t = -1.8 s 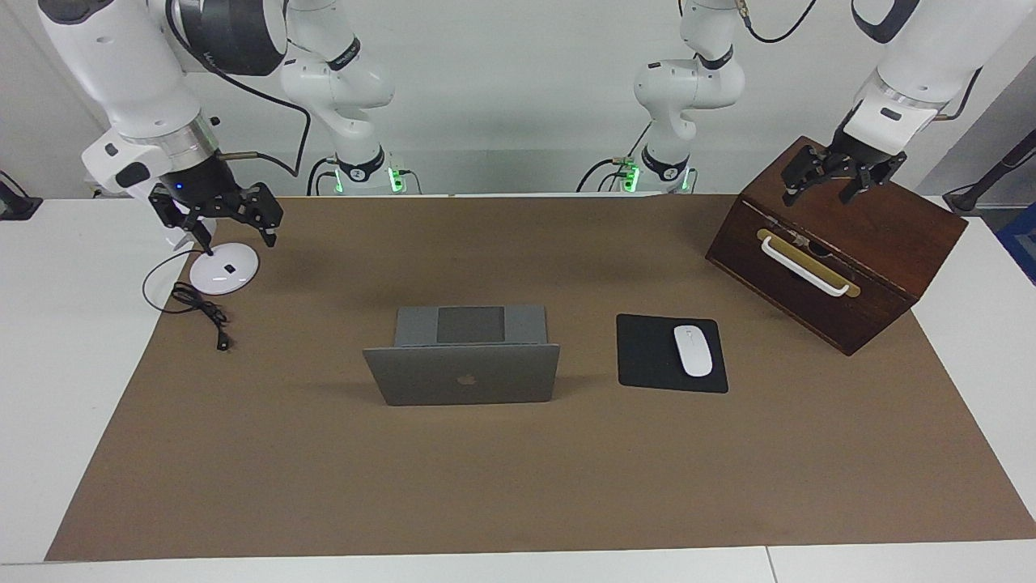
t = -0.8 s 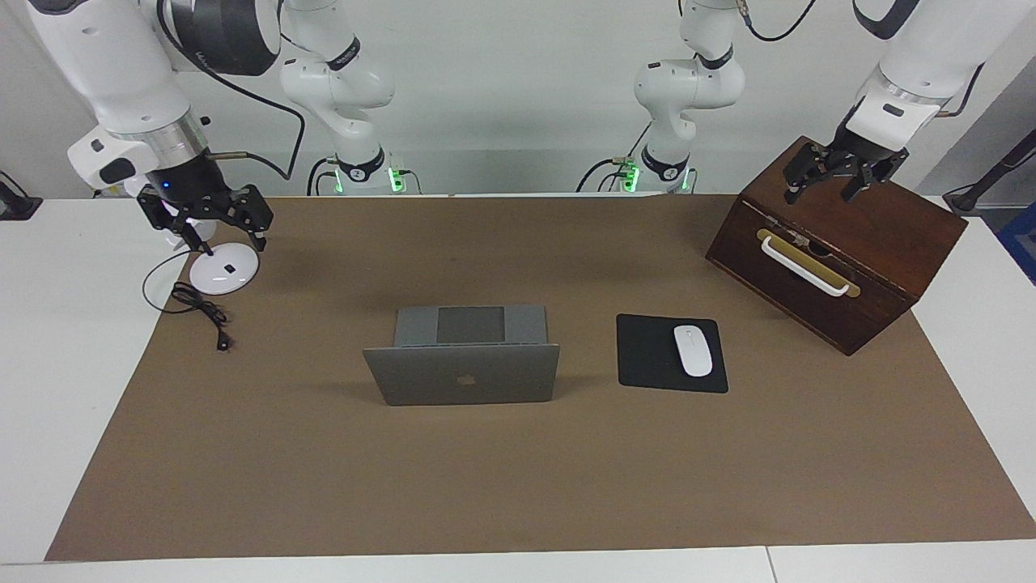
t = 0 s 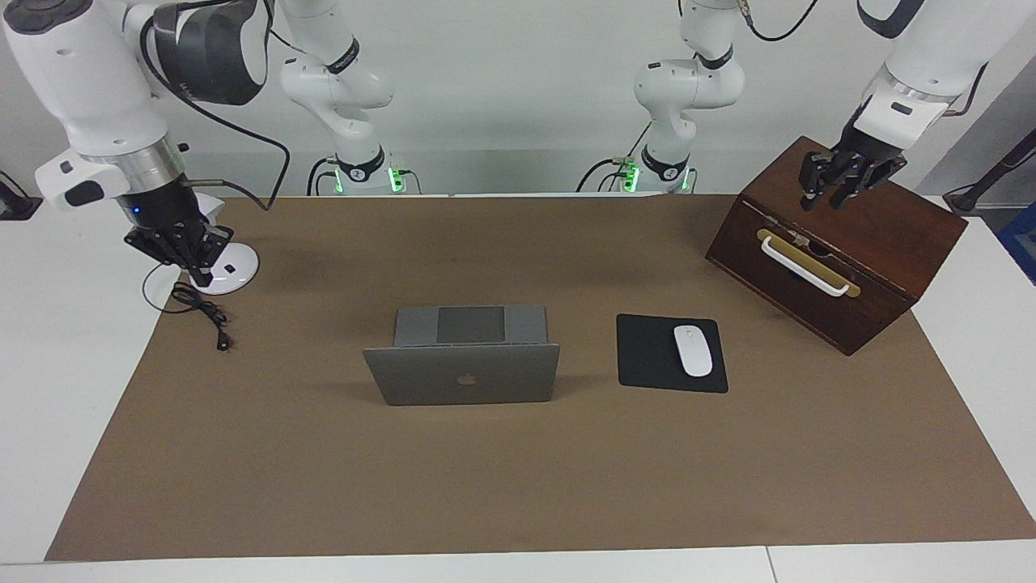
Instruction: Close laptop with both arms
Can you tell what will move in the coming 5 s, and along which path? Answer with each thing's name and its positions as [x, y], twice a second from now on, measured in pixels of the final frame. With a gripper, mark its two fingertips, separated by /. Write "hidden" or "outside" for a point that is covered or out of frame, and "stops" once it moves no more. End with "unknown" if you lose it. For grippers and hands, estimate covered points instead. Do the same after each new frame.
robot's left gripper: [814, 206]/[829, 205] [811, 214]/[811, 214] [755, 241]/[756, 241] [705, 246]/[705, 247] [647, 254]/[647, 254] [609, 265]/[609, 266] [580, 288]/[580, 288] [571, 305]/[572, 305] [560, 317]/[560, 317] [548, 325]/[548, 326] [535, 325]/[535, 326]
robot's right gripper: [203, 298]/[203, 298] [198, 360]/[199, 360] [266, 409]/[267, 409] [332, 408]/[333, 408] [374, 401]/[374, 401] [409, 393]/[410, 393] [436, 388]/[436, 388] [439, 389]/[440, 389] [436, 390]/[437, 390] stops

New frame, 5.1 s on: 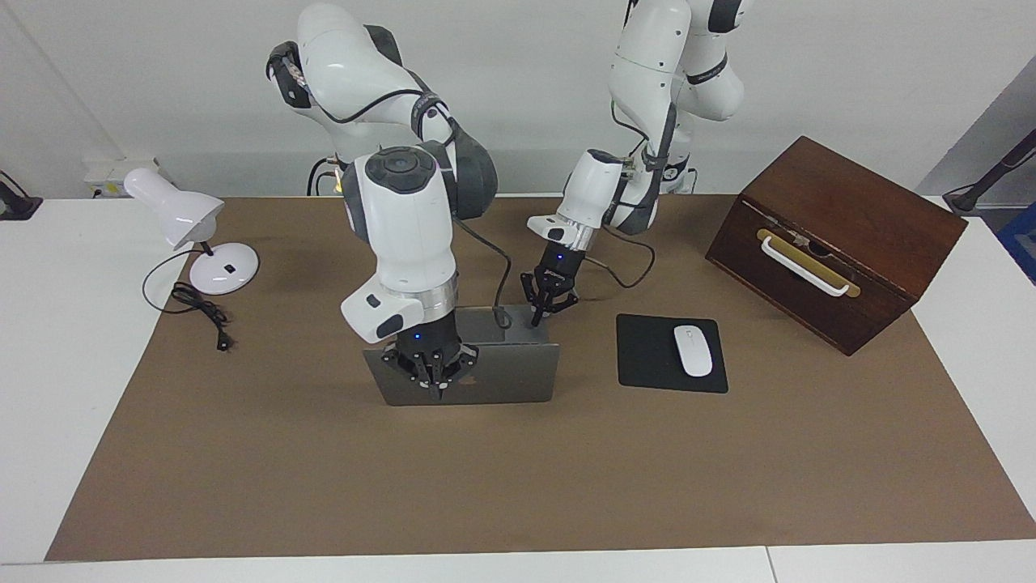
robot's right gripper: [435, 396]/[435, 396] [446, 384]/[447, 384] [453, 359]/[453, 359] [447, 351]/[448, 351] [451, 363]/[451, 363] [452, 368]/[453, 368] [451, 368]/[451, 368] [449, 372]/[450, 372] [447, 363]/[447, 363] stops

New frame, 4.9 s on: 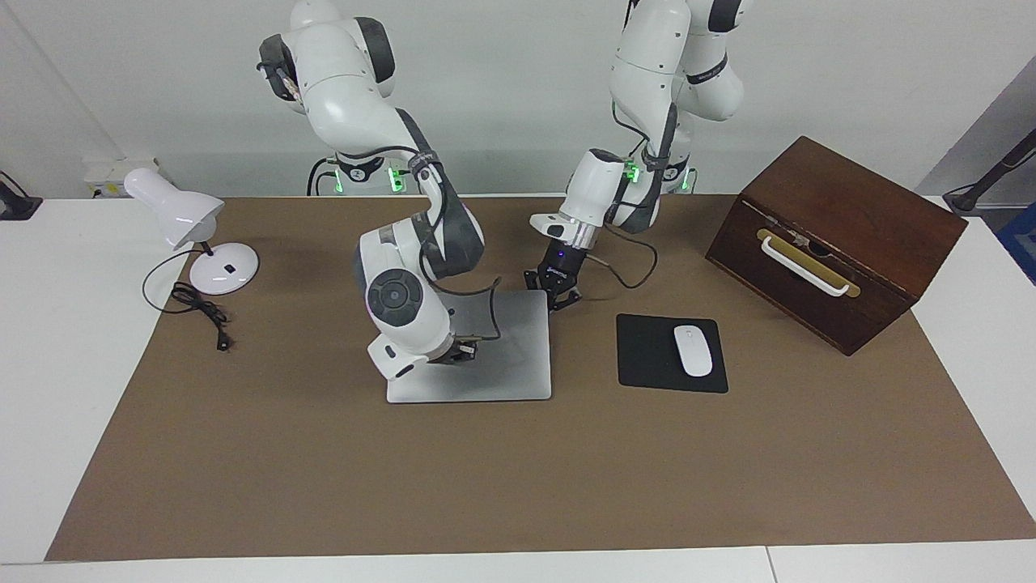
robot's left gripper: [538, 324]/[538, 324] [538, 324]/[538, 324] [538, 324]/[538, 324] [538, 324]/[539, 324] [542, 319]/[543, 319] [550, 301]/[551, 301] [573, 272]/[574, 272] [614, 252]/[614, 253] [664, 244]/[683, 248] [718, 226]/[767, 232] [777, 211]/[828, 211]
robot's right gripper: [448, 360]/[449, 360] [433, 343]/[433, 343] [318, 325]/[319, 325] [208, 262]/[209, 262] [206, 219]/[207, 219] [230, 214]/[231, 214] [227, 215]/[266, 213] [213, 210]/[275, 209] stops

